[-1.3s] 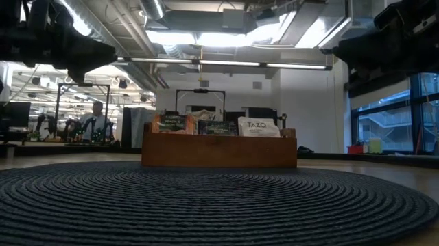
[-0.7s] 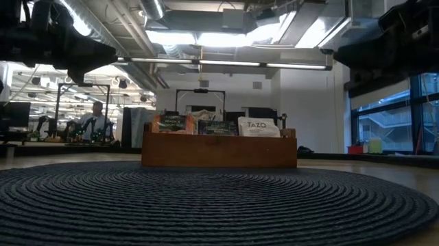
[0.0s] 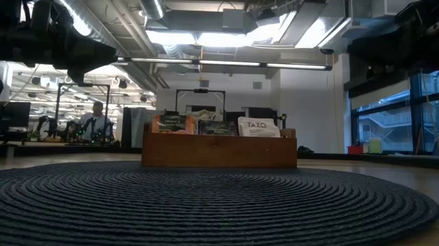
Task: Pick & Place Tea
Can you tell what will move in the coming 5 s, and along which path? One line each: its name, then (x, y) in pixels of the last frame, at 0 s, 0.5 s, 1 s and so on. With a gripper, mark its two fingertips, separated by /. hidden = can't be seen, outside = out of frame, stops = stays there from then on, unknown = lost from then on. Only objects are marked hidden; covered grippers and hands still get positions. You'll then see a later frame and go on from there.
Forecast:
robot's right gripper: (354, 42)/(349, 47) (352, 56)/(347, 61) stops

